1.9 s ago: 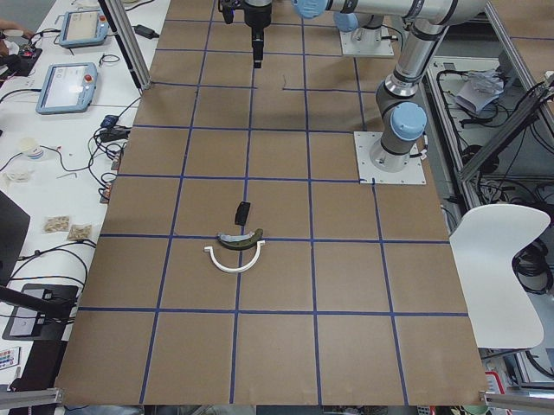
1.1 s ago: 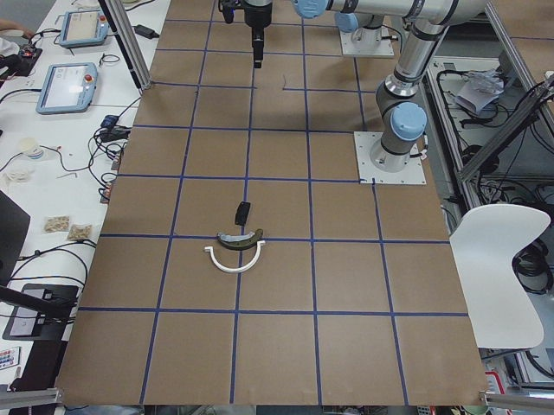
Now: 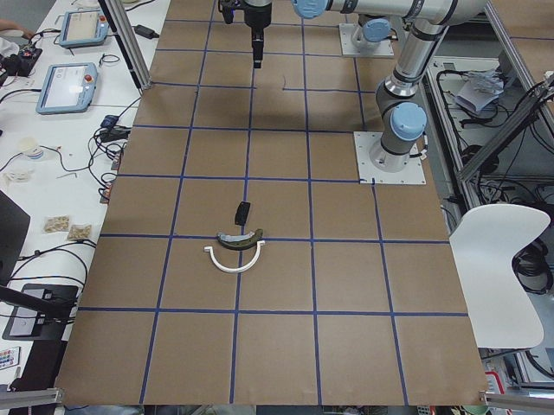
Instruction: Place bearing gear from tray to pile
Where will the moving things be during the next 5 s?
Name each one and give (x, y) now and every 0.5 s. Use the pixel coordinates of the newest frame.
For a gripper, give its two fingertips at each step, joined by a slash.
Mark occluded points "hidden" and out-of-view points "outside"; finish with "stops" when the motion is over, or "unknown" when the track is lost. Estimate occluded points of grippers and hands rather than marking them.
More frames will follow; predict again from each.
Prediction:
small black bearing gear: hidden (236, 30) (245, 51) (254, 74) (262, 94) (262, 94) (262, 94) (263, 95) (264, 97) (264, 100) (264, 102)
robot's left gripper: (258, 69)/(257, 51) (257, 69)/(257, 51) (258, 69)/(257, 51) (258, 69)/(257, 51) (258, 69)/(258, 51) (262, 72)/(258, 56) (268, 85)/(262, 70) (271, 99)/(266, 85) (266, 100)/(263, 86) (264, 102)/(261, 88) (265, 104)/(263, 94)
robot's right gripper: (249, 19)/(247, 16) (255, 59)/(255, 56) (262, 83)/(261, 80) (261, 79)/(261, 70) (253, 25)/(251, 12) outside outside outside outside outside outside

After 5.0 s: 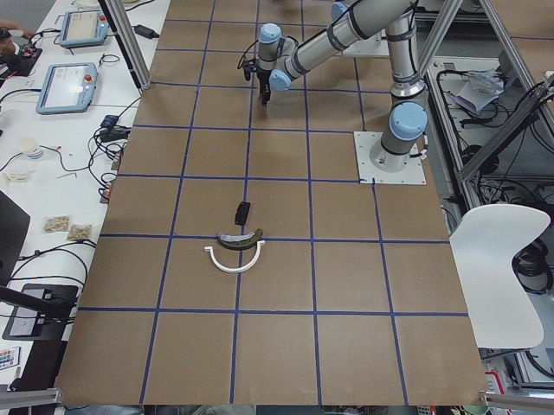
small black bearing gear: (264, 102) (262, 102) (261, 104) (264, 149) (266, 194) (265, 213) (260, 213) (255, 213) stops
small black bearing gear: hidden hidden hidden hidden (261, 26) (260, 43) (258, 71) (259, 89) hidden hidden (259, 92)
robot's left gripper: (265, 104)/(263, 94) (263, 100)/(262, 96) (258, 109)/(258, 104) (251, 160)/(252, 155) (264, 205)/(265, 199) (267, 213)/(268, 207) (260, 213)/(261, 206) (258, 215)/(260, 197) (251, 184)/(253, 164) (248, 132)/(246, 114) (261, 95)/(257, 80)
robot's right gripper: outside outside outside outside (263, 9)/(262, 8) (260, 53)/(260, 51) (258, 82)/(258, 80) (258, 84)/(257, 77) (253, 48)/(253, 35) (261, 3)/outside outside

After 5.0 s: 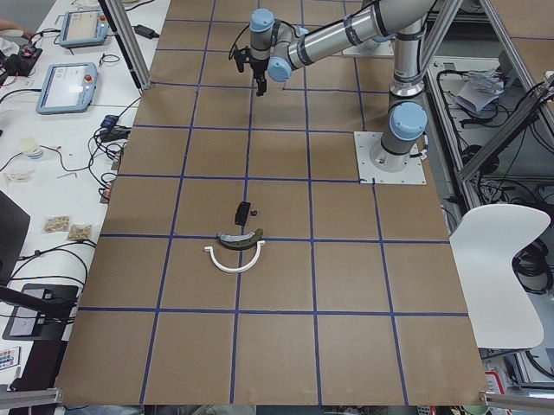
small black bearing gear: (259, 92) (259, 92) (259, 93) (260, 96) (257, 119) (254, 142) (250, 165) (260, 203) stops
robot's left gripper: (260, 96)/(256, 80) (262, 95)/(258, 80) (263, 100)/(260, 87) (261, 99)/(258, 90) (257, 94)/(256, 91) (249, 115)/(249, 111) (252, 169)/(253, 165) (262, 205)/(263, 200) (262, 207)/(263, 202) (257, 206)/(258, 201) (256, 209)/(257, 199)

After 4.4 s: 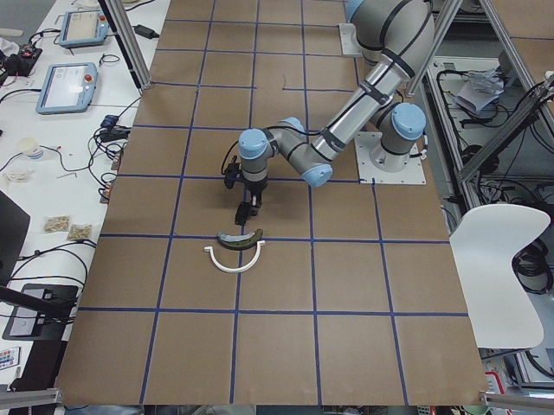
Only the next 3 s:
robot's left gripper: (258, 206)/(259, 201) (256, 208)/(257, 200) (249, 200)/(252, 181) (238, 114)/(237, 96) (258, 61)/(257, 44) (262, 64)/(262, 47) (263, 64)/(262, 47)

